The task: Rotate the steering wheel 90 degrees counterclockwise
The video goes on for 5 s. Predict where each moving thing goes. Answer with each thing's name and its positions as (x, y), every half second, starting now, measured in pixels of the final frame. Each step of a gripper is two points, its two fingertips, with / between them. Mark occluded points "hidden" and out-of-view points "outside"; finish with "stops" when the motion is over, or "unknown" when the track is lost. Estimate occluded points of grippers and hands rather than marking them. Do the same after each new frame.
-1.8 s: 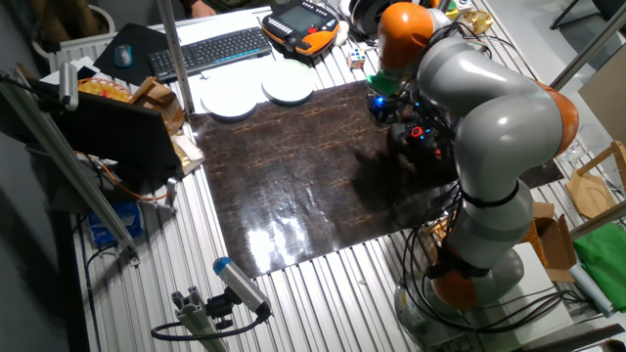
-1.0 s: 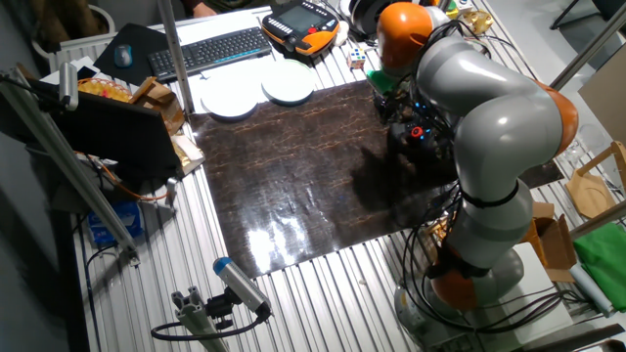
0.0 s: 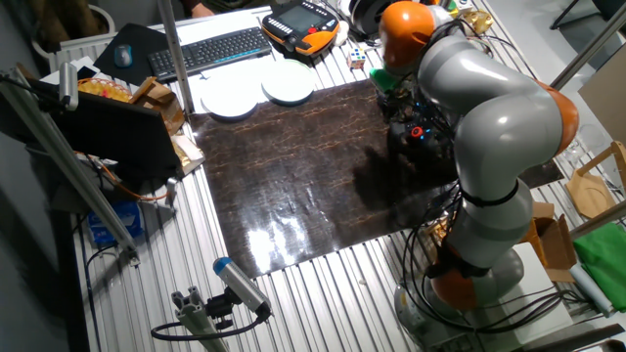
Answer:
gripper: (385, 120)/(385, 120) (385, 120)/(385, 120) (386, 119)/(386, 119) (394, 116)/(394, 116) (407, 109)/(407, 109) (412, 108)/(412, 108) (415, 108)/(415, 108) stops

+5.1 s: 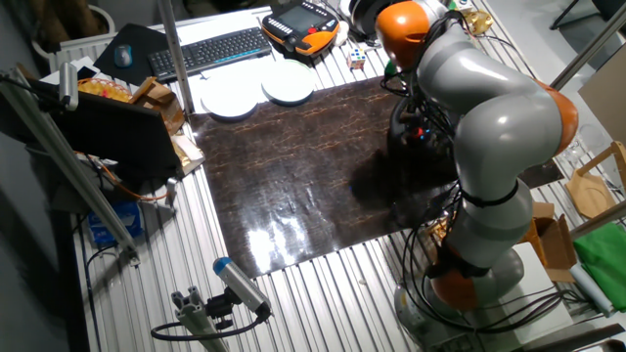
gripper: (419, 107)/(419, 107) (405, 110)/(405, 110) (400, 112)/(400, 112) (400, 112)/(400, 112) (401, 112)/(401, 112) (414, 112)/(414, 112) (416, 112)/(416, 112) (416, 112)/(416, 112) (420, 109)/(420, 109) (431, 103)/(431, 103) (440, 100)/(440, 100)

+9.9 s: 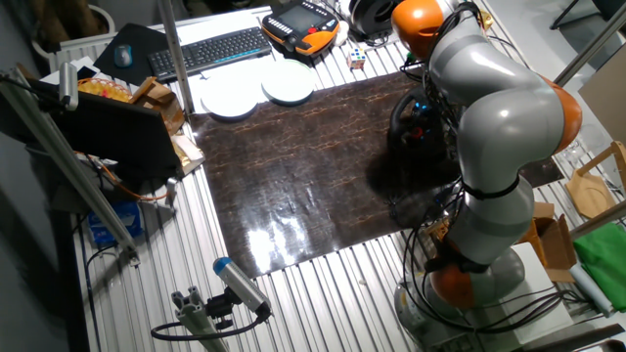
gripper: (448, 91)/(448, 91) (448, 91)/(448, 91) (448, 91)/(448, 91) (448, 91)/(448, 91) (451, 85)/(448, 90) stops

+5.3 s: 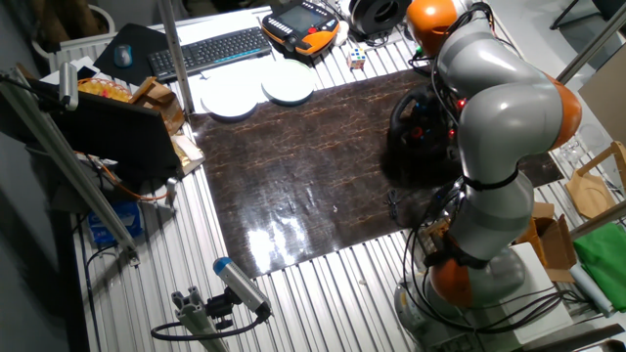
gripper: (455, 82)/(446, 93) (455, 83)/(447, 93) (453, 84)/(447, 92) (450, 83)/(444, 92) (448, 82)/(443, 90) (446, 81)/(442, 90) (443, 81)/(439, 90) (439, 80)/(436, 89) (435, 80)/(433, 89) (432, 81)/(431, 90) (427, 82)/(426, 91)

